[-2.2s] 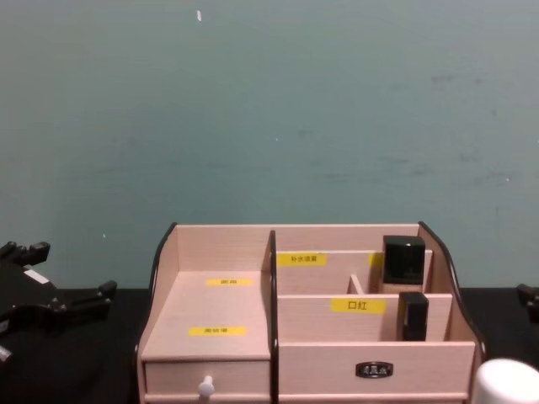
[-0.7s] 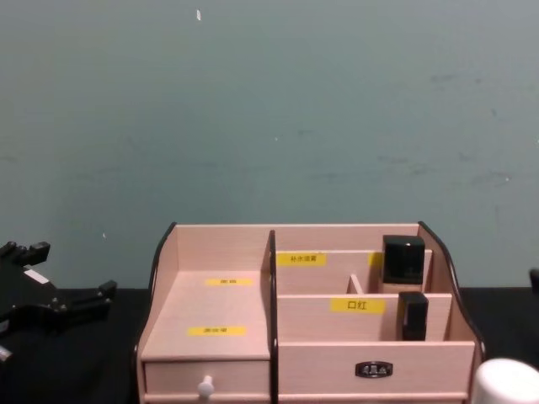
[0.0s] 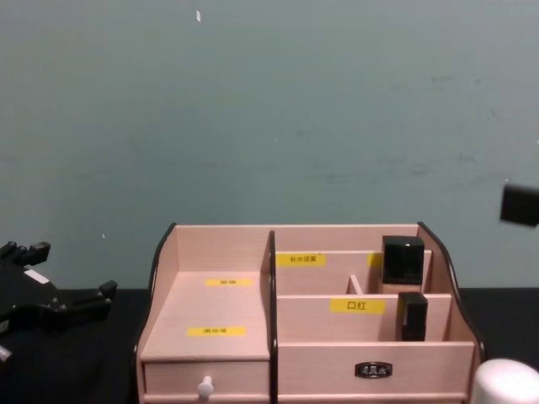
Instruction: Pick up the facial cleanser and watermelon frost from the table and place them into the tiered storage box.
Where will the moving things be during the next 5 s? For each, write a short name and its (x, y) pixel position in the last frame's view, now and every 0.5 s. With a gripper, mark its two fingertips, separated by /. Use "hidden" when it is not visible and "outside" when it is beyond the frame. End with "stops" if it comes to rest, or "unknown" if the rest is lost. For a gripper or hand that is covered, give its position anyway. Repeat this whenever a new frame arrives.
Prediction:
white spray bottle: (505, 392) (505, 392) (505, 392) (505, 392) (505, 392) (505, 392) (505, 392) (499, 387) (488, 379) (436, 290) (383, 201)
robot's right gripper: (505, 202)/outside (475, 312)/(516, 259) (498, 376)/outside outside/(535, 349) outside outside outside outside outside/(452, 390) (362, 236)/(393, 209) (329, 157)/(361, 139)

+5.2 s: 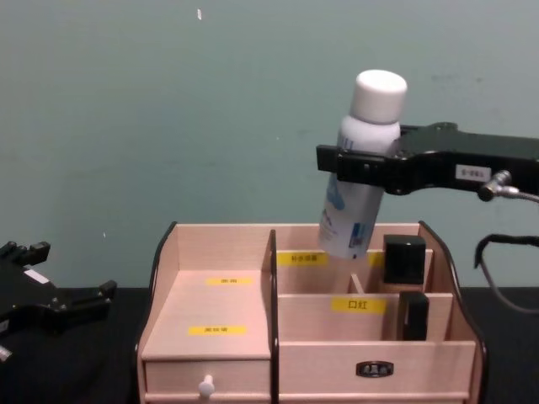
white spray bottle: (362, 165) (344, 187) (326, 209) (322, 221) (320, 236) (319, 254) (318, 261) stops
robot's right gripper: (324, 154)/(355, 136) (304, 180)/(333, 164) (289, 201)/(317, 185) (288, 210)/(315, 193) (285, 226)/(312, 211) (281, 232)/(315, 212) (285, 217)/(330, 192) (291, 153)/(338, 126) (292, 146)/(341, 114) (351, 334)/(395, 281) outside/(380, 370)

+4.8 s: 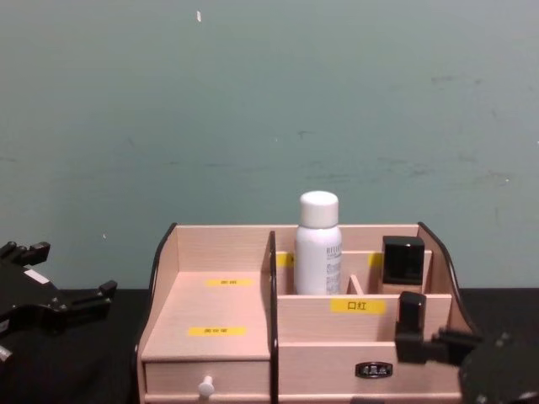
cream jar with blue lid: hidden hidden hidden hidden hidden hidden hidden hidden (268, 394) (253, 365) (227, 318)
robot's right gripper: outside/(400, 346) outside/(350, 390) outside/(343, 397) outside outside outside outside outside outside/(298, 388) (179, 321)/(222, 287) (162, 267)/(204, 239)

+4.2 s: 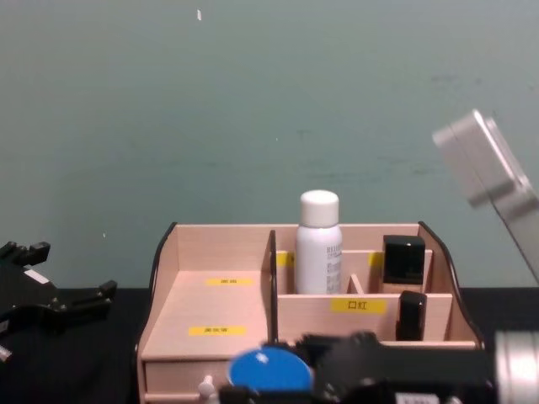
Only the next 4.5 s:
cream jar with blue lid: (268, 394) (243, 347) (217, 299) (207, 287) (205, 298) (204, 304) stops
robot's right gripper: (230, 396)/(267, 354) (163, 288)/(207, 258) (168, 261)/(209, 234) (173, 273)/(213, 248) (170, 281)/(211, 254) (166, 270)/(220, 237) (176, 180)/(234, 152) (342, 110)/(408, 88) (440, 142)/(509, 124) (438, 184)/(505, 166)

